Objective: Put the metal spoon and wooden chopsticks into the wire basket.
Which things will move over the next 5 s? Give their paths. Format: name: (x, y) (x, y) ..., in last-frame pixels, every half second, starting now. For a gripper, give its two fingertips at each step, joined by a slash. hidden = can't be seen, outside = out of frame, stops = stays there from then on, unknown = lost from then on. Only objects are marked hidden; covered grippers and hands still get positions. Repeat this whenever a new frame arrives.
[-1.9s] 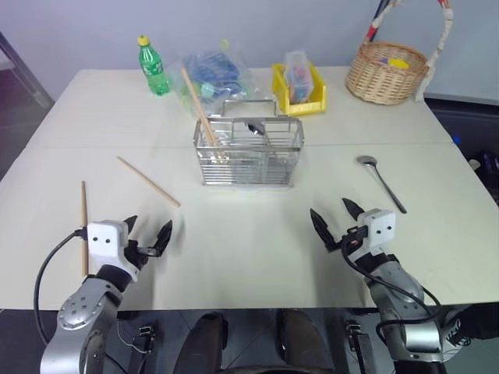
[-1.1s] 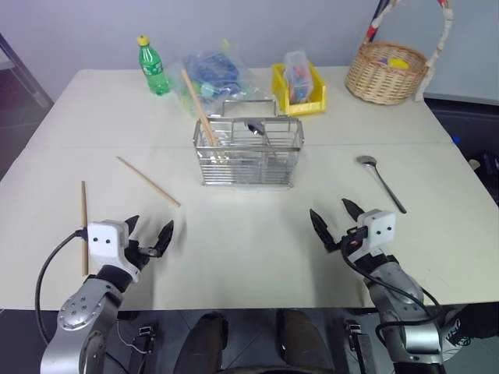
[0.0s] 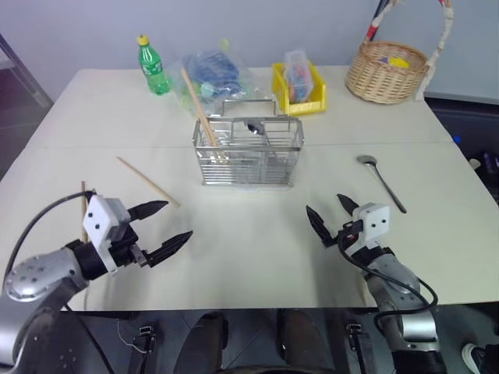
long metal spoon: (381, 180) (381, 180) (381, 180) (378, 178) (376, 177) (376, 145) (380, 66) (296, 51) (267, 61) (268, 73) (271, 90)
wooden chopstick: (149, 182) (149, 182) (147, 182) (145, 183) (142, 184) stops
wooden chopstick: (84, 228) (84, 228) (83, 229) (80, 231) (78, 232) stops
left gripper: (168, 202)/(193, 231) (200, 193)/(215, 229) (208, 186)/(224, 221) (210, 186)/(227, 219) (210, 187)/(228, 218) (209, 183)/(226, 214) (206, 172)/(222, 200) (205, 171)/(224, 196) (203, 165)/(225, 191) (198, 163)/(223, 187) (197, 161)/(222, 185)
right gripper: (306, 205)/(337, 194) (349, 189)/(382, 178) (374, 177)/(407, 166) (365, 177)/(393, 161) (365, 175)/(380, 166) (370, 143)/(376, 140) (377, 67)/(383, 65) (290, 42)/(299, 41) (261, 62)/(270, 62) (263, 76)/(271, 75) (258, 79)/(274, 75)

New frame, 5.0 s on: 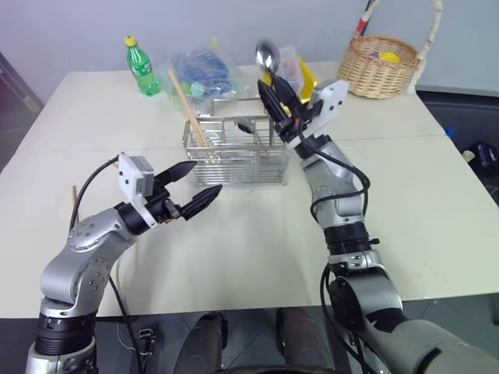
long metal spoon: (271, 90) (273, 136) (268, 136) (273, 136) (279, 136) (280, 136) (280, 136) (279, 136) (278, 136) (273, 137) (271, 138)
wooden chopstick: (140, 185) (140, 185) (141, 184) (147, 182) (152, 180) (154, 179) (153, 179) (153, 180) (152, 181) (149, 183) (146, 186)
wooden chopstick: (76, 233) (76, 233) (78, 232) (83, 228) (88, 225) (90, 224) (89, 225) (88, 226) (87, 227) (86, 230) (86, 233)
left gripper: (197, 161)/(222, 185) (198, 162)/(222, 186) (171, 165)/(199, 181) (151, 174)/(182, 182) (148, 180)/(180, 184) (138, 164)/(171, 163) (122, 154)/(155, 148) (129, 169)/(161, 160) (137, 185)/(168, 173) (140, 186)/(157, 179) (142, 188)/(149, 184)
right gripper: (258, 79)/(274, 75) (250, 81)/(285, 68) (279, 102)/(312, 75) (299, 159)/(326, 127) (308, 204)/(331, 172) (308, 218)/(332, 184) (305, 221)/(329, 189) (302, 220)/(327, 189) (299, 220)/(324, 189) (300, 215)/(325, 184) (300, 214)/(326, 183)

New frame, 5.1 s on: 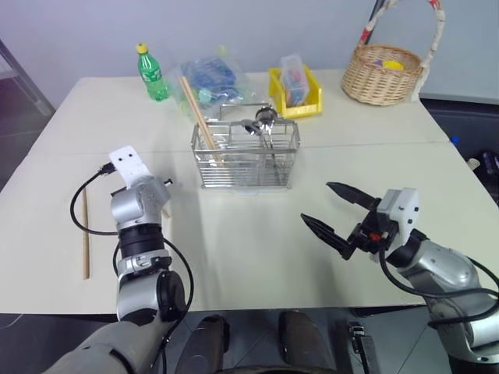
wooden chopstick: (145, 187) hidden (131, 33) (221, 35) (228, 55) (214, 66) (220, 62) (207, 114) stops
left gripper: (142, 188)/(147, 185) (120, 176)/(126, 174) (125, 0)/(132, 0) (220, 0)/(227, 0) (228, 30)/(233, 32) (211, 66)/(217, 68) (217, 58)/(223, 60) (205, 69)/(238, 79) (148, 0)/(192, 0) (118, 82)/(158, 80) (87, 164)/(124, 159)
right gripper: (300, 213)/(327, 183) (311, 238)/(332, 203) (310, 227)/(333, 191) (325, 200)/(356, 171) (324, 194)/(357, 168) (325, 175)/(359, 154) (324, 176)/(358, 157) (324, 172)/(358, 153) (315, 182)/(345, 157) (310, 203)/(333, 171) (304, 225)/(320, 186)

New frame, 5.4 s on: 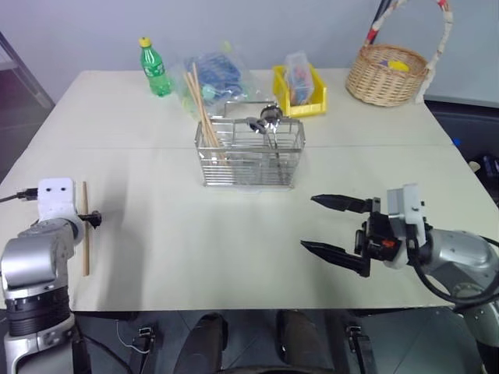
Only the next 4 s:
wooden chopstick: (86, 229) (88, 230) (90, 232) (109, 148) (134, 42) (175, 36) (225, 53) (228, 73) (216, 110)
left gripper: (62, 229)/(97, 223) (73, 230)/(95, 226) (86, 229)/(92, 228) (104, 136)/(111, 135) (127, 20)/(134, 19) (169, 18)/(176, 19) (222, 41)/(229, 42) (218, 68)/(233, 72) (208, 62)/(237, 69)
right gripper: (300, 242)/(310, 198) (302, 228)/(315, 187) (305, 213)/(320, 175) (308, 201)/(329, 166) (313, 189)/(339, 157) (320, 182)/(351, 157) (327, 175)/(360, 154) (323, 170)/(357, 151) (320, 168)/(352, 148)

